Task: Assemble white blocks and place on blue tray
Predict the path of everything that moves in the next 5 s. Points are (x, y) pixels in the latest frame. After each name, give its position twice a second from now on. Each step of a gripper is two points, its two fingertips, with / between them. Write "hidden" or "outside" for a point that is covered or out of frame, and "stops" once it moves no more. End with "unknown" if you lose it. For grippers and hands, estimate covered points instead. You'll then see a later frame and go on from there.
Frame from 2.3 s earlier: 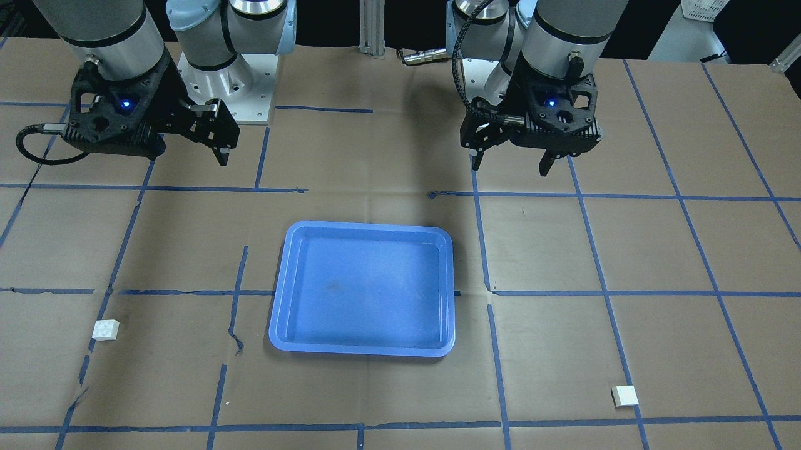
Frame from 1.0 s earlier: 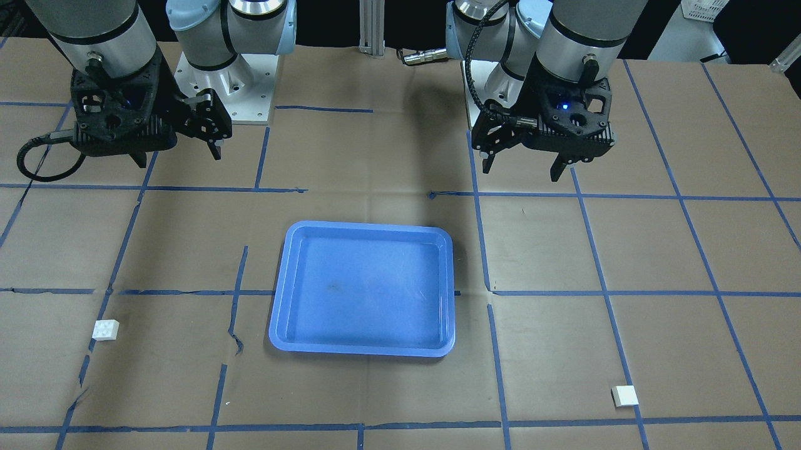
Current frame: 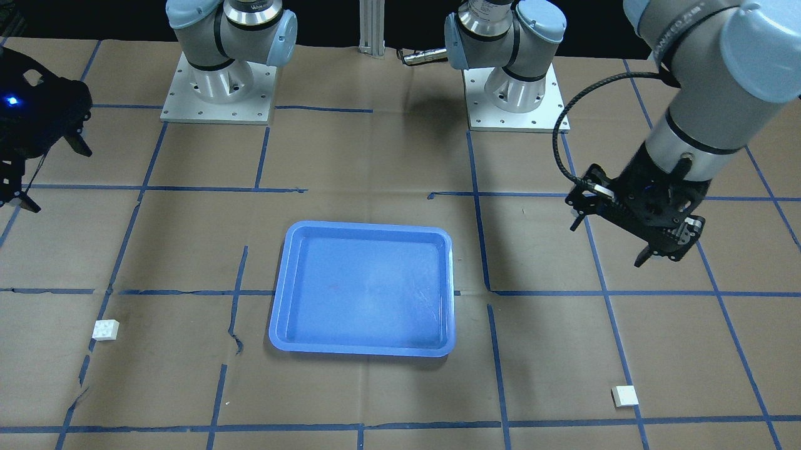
small white block: (625, 396) (625, 396) (625, 396) (625, 396) (625, 396) (625, 396) (622, 393) (619, 387) (552, 373) (471, 344) (399, 309)
robot's left gripper: (628, 258)/(571, 227) (663, 309)/(618, 265) (659, 366)/(630, 317) (651, 389)/(629, 340) (643, 401)/(623, 352) (638, 408)/(622, 362) (632, 406)/(619, 369) (629, 397)/(622, 378) (578, 388)/(572, 368) (458, 350)/(459, 331) (391, 305)/(395, 289)
robot's right gripper: (90, 158)/(40, 208) (41, 188)/(16, 245) (34, 230)/(18, 284) (70, 277)/(52, 330) (94, 306)/(76, 356) (105, 304)/(91, 352) (111, 302)/(96, 348) (112, 303)/(98, 347) (115, 311)/(106, 340) (111, 318)/(105, 336) (96, 313)/(89, 332)

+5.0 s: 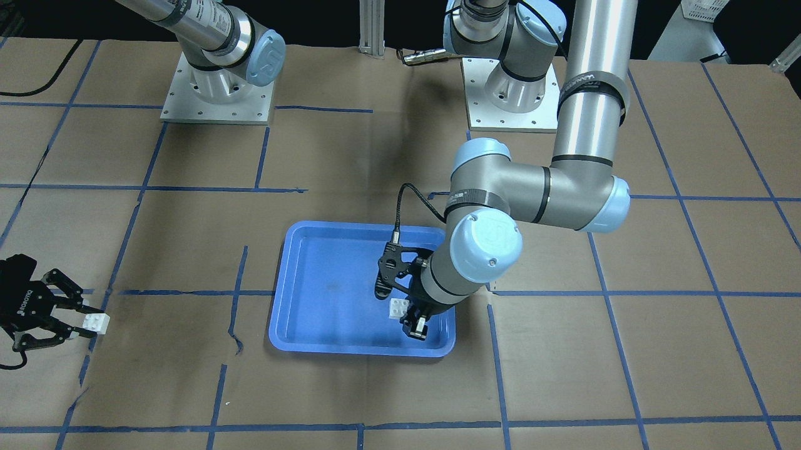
small white block: (96, 323) (125, 297) (153, 272) (182, 246) (221, 254) (268, 258) (329, 258) (351, 266) (353, 274) stops
small white block: (399, 309) (393, 298) (386, 288) (379, 278) stops
robot's left gripper: (391, 305)/(395, 289) (385, 287)/(389, 272) (383, 287)/(387, 269) (384, 291)/(393, 250) (409, 239)/(412, 192) (456, 195)/(443, 147) (503, 176)/(465, 138) (525, 170)/(467, 151) (529, 168)/(468, 157) (536, 175)/(473, 164) (547, 173)/(484, 164)
robot's right gripper: (96, 313)/(89, 332) (108, 289)/(101, 308) (159, 254)/(154, 272) (193, 240)/(190, 257) (227, 247)/(224, 264) (281, 256)/(276, 272) (342, 253)/(339, 269) (356, 259)/(354, 274) (357, 270)/(355, 285) stops

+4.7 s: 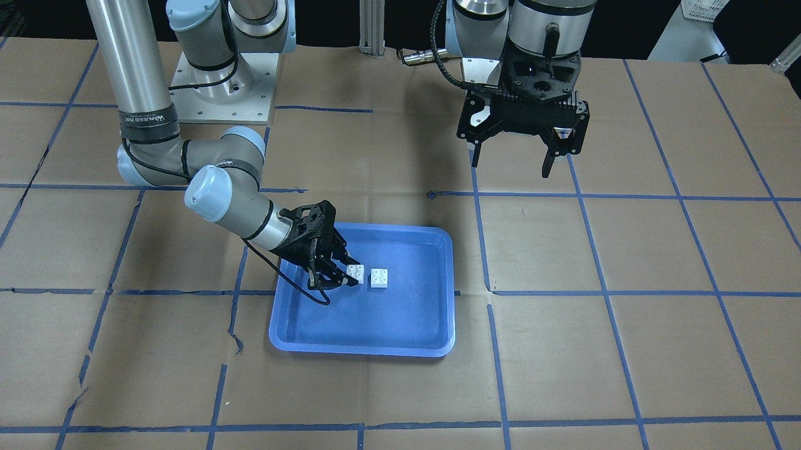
robot's left gripper: (543, 176)/(479, 166) (547, 167)/(484, 158) (551, 149)/(489, 142) (557, 143)/(496, 138) (558, 141)/(498, 136) (560, 142)/(500, 138) stops
robot's right gripper: (360, 268)/(358, 283) (362, 267)/(360, 282) (366, 266)/(364, 281) (366, 266)/(364, 281) (365, 269)/(363, 284) (365, 270)/(363, 285) (366, 270)/(364, 285) (367, 268)/(365, 283) (368, 267)/(366, 284) (367, 258)/(363, 291) (366, 262)/(355, 303)

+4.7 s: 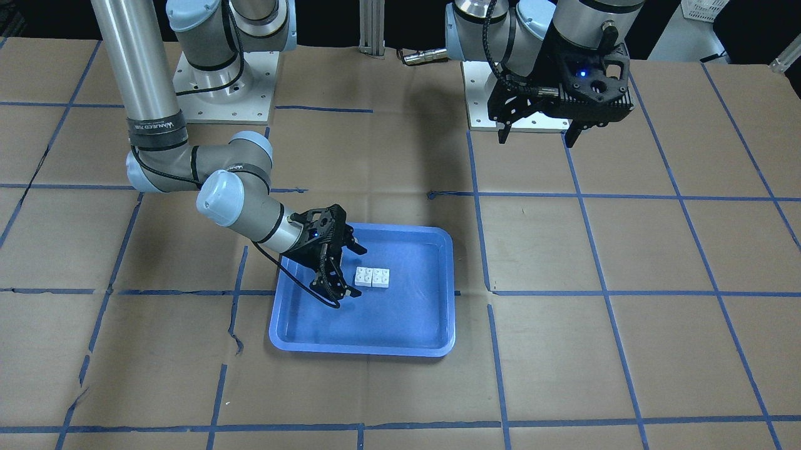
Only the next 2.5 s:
robot's right gripper: (366, 255)/(360, 295) (363, 262)/(349, 304) (338, 245)/(320, 288) (305, 223)/(274, 265) (274, 199)/(219, 222) (229, 166)/(162, 176)

